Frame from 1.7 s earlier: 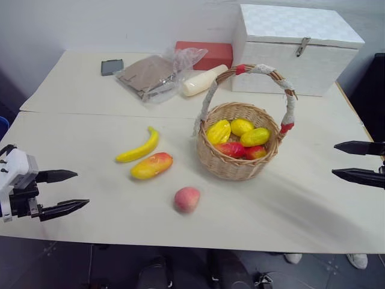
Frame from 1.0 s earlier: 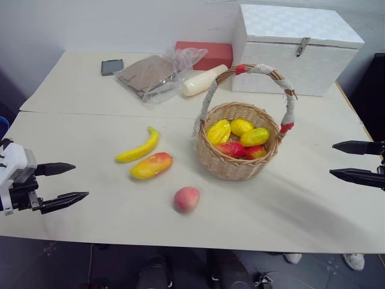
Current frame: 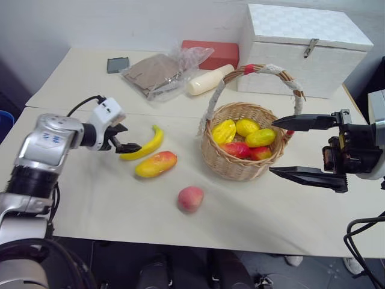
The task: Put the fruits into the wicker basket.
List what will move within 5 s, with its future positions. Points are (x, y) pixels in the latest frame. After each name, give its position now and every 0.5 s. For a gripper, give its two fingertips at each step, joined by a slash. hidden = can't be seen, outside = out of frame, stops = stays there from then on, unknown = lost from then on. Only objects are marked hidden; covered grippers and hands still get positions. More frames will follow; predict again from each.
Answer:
yellow banana: (147, 146) (145, 143) (137, 135) (201, 139) (241, 127) (242, 138) (241, 149) (244, 149) (245, 150) (243, 148) (232, 142)
red and yellow mango: (156, 164) (156, 164) (156, 164) (160, 162) (161, 162) (157, 163) (156, 163) (161, 159) (167, 155) (203, 139) (245, 119)
left gripper: (128, 129)/(142, 148) (138, 136)/(146, 148) (136, 134)/(141, 143) (187, 139)/(190, 154) (231, 125)/(233, 140) (199, 127)/(200, 147) (165, 140)/(168, 161) (162, 150)/(168, 169) (168, 148)/(174, 170) (202, 130)/(206, 155) (238, 98)/(243, 125)
right gripper: (271, 123)/(269, 169) (270, 121)/(265, 165) (276, 118)/(267, 160) (284, 122)/(272, 162) (299, 129)/(283, 164) (303, 129)/(286, 163) (300, 130)/(284, 163) (294, 131)/(279, 165) (296, 133)/(281, 167) (301, 136)/(286, 170) (303, 140)/(286, 174)

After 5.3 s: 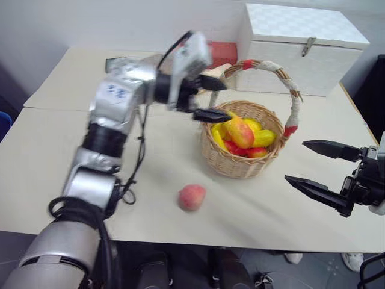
yellow banana: (221, 136) (230, 137) (227, 137) (226, 137) (231, 139) (228, 137) (228, 137) (226, 136) (247, 130) (273, 127) (310, 138)
red and yellow mango: (239, 129) (248, 132) (245, 131) (244, 131) (250, 133) (246, 130) (246, 130) (244, 129) (265, 124) (293, 124) (333, 141)
pink peach: (192, 197) (199, 196) (197, 196) (188, 193) (237, 121) (244, 147) (244, 149) (242, 148) (266, 146) (294, 148) (326, 163)
wicker basket: (245, 132) (256, 135) (253, 134) (251, 134) (257, 136) (253, 134) (253, 134) (251, 134) (274, 129) (301, 129) (334, 146)
left gripper: (227, 88)/(232, 118) (175, 169)/(167, 199) (199, 179)/(192, 207) (198, 183)/(194, 206) (246, 102)/(251, 133) (234, 115)/(236, 143) (163, 132)/(160, 163) (198, 125)/(200, 157) (210, 121)/(212, 153) (221, 118)/(222, 151) (224, 118)/(223, 150)
right gripper: (302, 143)/(285, 176) (296, 157)/(285, 191) (292, 158)/(282, 194) (290, 155)/(278, 190) (291, 152)/(276, 185) (302, 156)/(284, 184) (335, 157)/(311, 174) (310, 134)/(285, 141) (325, 127)/(311, 131) (343, 126)/(337, 127) (366, 143)/(360, 143)

